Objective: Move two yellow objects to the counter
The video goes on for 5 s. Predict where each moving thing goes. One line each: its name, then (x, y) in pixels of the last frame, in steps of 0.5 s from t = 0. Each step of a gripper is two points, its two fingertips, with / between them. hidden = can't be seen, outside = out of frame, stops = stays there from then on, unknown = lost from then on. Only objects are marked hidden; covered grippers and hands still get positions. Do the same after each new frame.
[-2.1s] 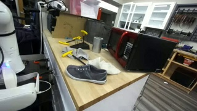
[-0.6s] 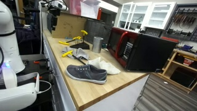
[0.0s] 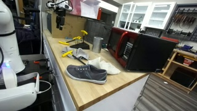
gripper: (61, 30)/(58, 28) (70, 28)/(65, 27) (79, 27)/(72, 26) (85, 28)/(77, 27) (85, 29)/(77, 27) (83, 29)/(74, 27) (84, 28)/(76, 26) (88, 31)/(80, 28) (89, 32)/(82, 30) (89, 32)/(83, 30) (89, 31)/(82, 29)

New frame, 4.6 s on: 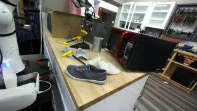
gripper: (89, 32)/(83, 30) (89, 31)/(82, 30) (89, 32)/(82, 31) (88, 33)/(81, 31) (88, 33)/(81, 32) (85, 34)/(82, 33) (84, 33)/(82, 33) (83, 33)/(81, 33) stops

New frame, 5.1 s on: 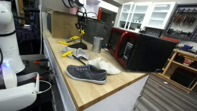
yellow T-handle hex key: (82, 36) (82, 36) (83, 36) (83, 34) (81, 30) (77, 27) (73, 28) (70, 31) (71, 30) (75, 26) (84, 28)
gripper: (82, 33)/(80, 33) (83, 33)/(81, 33) (84, 33)/(82, 33) (84, 32)/(82, 31) (83, 26)/(81, 26) (78, 23)/(76, 23) (73, 21)/(70, 21) (71, 25)/(68, 25) (72, 27)/(69, 27) (77, 21)/(74, 22) (85, 23)/(82, 24)

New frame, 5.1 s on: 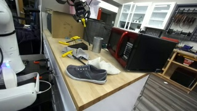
yellow T-handle hex key: (85, 28) (90, 37) (84, 45) (76, 46) (72, 50) (71, 53) stops
grey cloth: (76, 53) (76, 53) (76, 53) (75, 54) (74, 55) stops
yellow T-handle hex key: (72, 56) (72, 56) (72, 56) (71, 56) (67, 57) (65, 57) stops
gripper: (86, 24)/(83, 25) (91, 33)/(88, 34) (83, 41)/(81, 41) (75, 43)/(73, 43) (70, 42)/(66, 42) (74, 35)/(64, 37) (75, 31)/(65, 32) (76, 30)/(67, 30) (78, 30)/(70, 29) (78, 28)/(72, 25) (79, 24)/(74, 21)

